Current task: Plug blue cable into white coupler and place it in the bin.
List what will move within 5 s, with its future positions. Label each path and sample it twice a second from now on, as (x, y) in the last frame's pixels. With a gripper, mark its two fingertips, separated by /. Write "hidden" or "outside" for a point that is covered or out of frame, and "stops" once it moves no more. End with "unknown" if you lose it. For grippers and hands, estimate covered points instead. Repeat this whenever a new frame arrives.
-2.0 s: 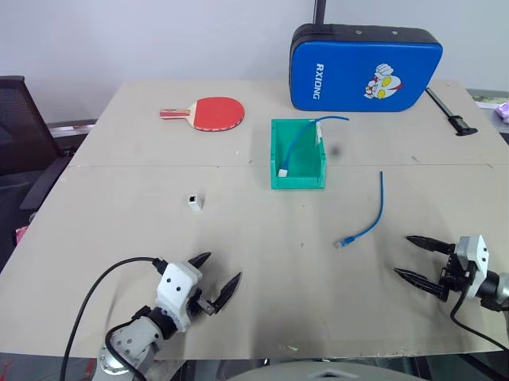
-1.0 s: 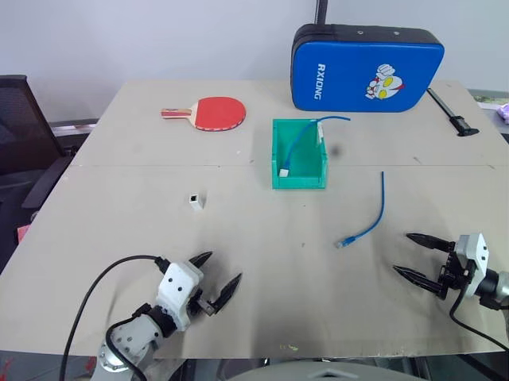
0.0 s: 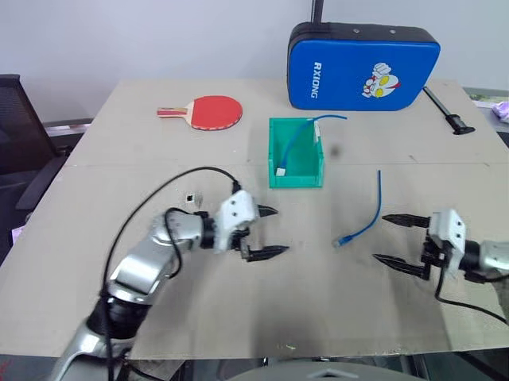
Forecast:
blue network cable: (375, 217) (377, 221) (381, 225) (315, 220) (317, 223) (318, 222) (319, 220) (321, 219) (321, 219) (320, 218) (321, 214)
left gripper: (278, 212)/(289, 248) (252, 214)/(261, 256) (231, 217)/(240, 263) (227, 225)/(235, 268) (238, 233)/(251, 268) (265, 225)/(273, 251) (268, 228)/(269, 233) (270, 232)/(272, 236) (270, 219)/(273, 231) (276, 218)/(279, 232) (280, 222)/(282, 226)
right gripper: (381, 217)/(372, 255) (360, 223)/(356, 246) (347, 233)/(348, 237) (286, 230)/(288, 235) (326, 214)/(330, 255) (366, 228)/(364, 271) (372, 220)/(365, 264) (369, 217)/(362, 260) (369, 218)/(361, 261) (368, 217)/(360, 260) (367, 216)/(358, 257)

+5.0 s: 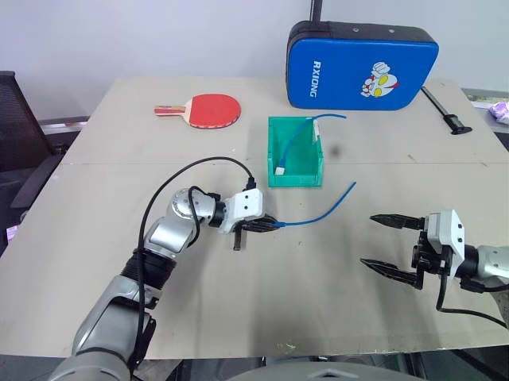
blue network cable: (319, 215) (343, 199) (355, 184) (357, 177) (353, 180) (360, 177) (362, 175) (360, 175) (359, 176) (352, 181) (355, 176)
left gripper: (278, 222)/(280, 227) (307, 213)/(309, 217) (320, 203)/(322, 206) (321, 199)/(324, 201) (325, 199)/(326, 202) (326, 198)/(329, 201) (322, 194)/(328, 206) (314, 199)/(321, 214) (319, 203)/(321, 206) (321, 204)/(323, 206) (316, 202)/(320, 207)
right gripper: (369, 217)/(360, 260) (341, 199)/(332, 224) (320, 181)/(312, 194) (317, 178)/(312, 184) (319, 171)/(316, 174) (323, 169)/(320, 172) (321, 169)/(318, 171) (321, 167)/(319, 171) (320, 169)/(318, 172) (314, 179)/(311, 184) (318, 180)/(316, 183)

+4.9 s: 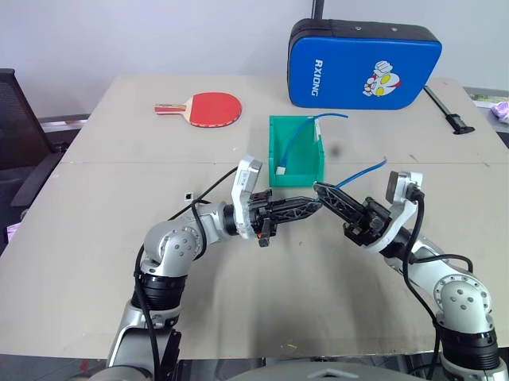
blue network cable: (352, 178) (369, 168) (377, 159) (372, 161) (371, 162) (338, 137) (324, 129) (317, 135) (312, 139) (307, 151) (310, 140)
white coupler: (194, 202) (194, 202) (194, 202) (194, 202) (196, 199) (249, 184) (266, 182) (269, 186) (273, 194) (278, 207) (277, 203)
left gripper: (321, 202)/(323, 205) (288, 208)/(304, 223) (204, 220)/(240, 230) (181, 206)/(218, 208) (187, 199)/(206, 199) (244, 182)/(257, 186) (261, 180)/(275, 185) (264, 184)/(277, 190) (268, 192)/(280, 198) (273, 204)/(285, 211) (269, 203)/(282, 210)
right gripper: (316, 182)/(313, 185) (334, 170)/(331, 173) (337, 167)/(333, 170) (327, 175)/(323, 180) (324, 177)/(320, 182) (283, 160)/(278, 166) (266, 157)/(262, 164) (266, 168)/(262, 175) (269, 175)/(265, 182) (274, 191)/(270, 197) (272, 187)/(267, 193)

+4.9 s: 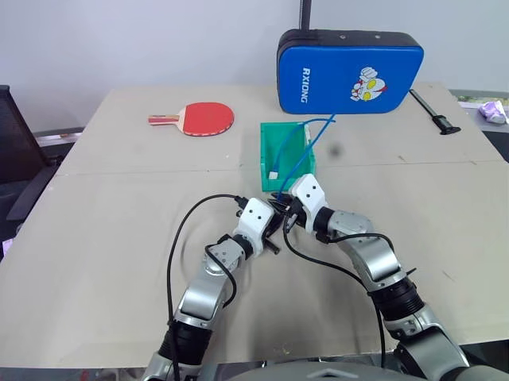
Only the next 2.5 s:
blue network cable: (309, 147) (313, 115) (316, 83) (304, 93) (292, 117) (285, 132)
white coupler: (277, 209) (276, 180) (276, 151) (280, 147) (285, 158) (287, 164)
left gripper: (272, 206)/(284, 212) (256, 193)/(274, 203) (239, 181)/(264, 194) (225, 190)/(251, 201) (215, 218)/(241, 230) (213, 242)/(239, 256)
right gripper: (272, 194)/(267, 199) (272, 161)/(268, 166) (273, 128)/(268, 133) (310, 145)/(302, 158) (355, 184)/(342, 206) (383, 220)/(369, 248)

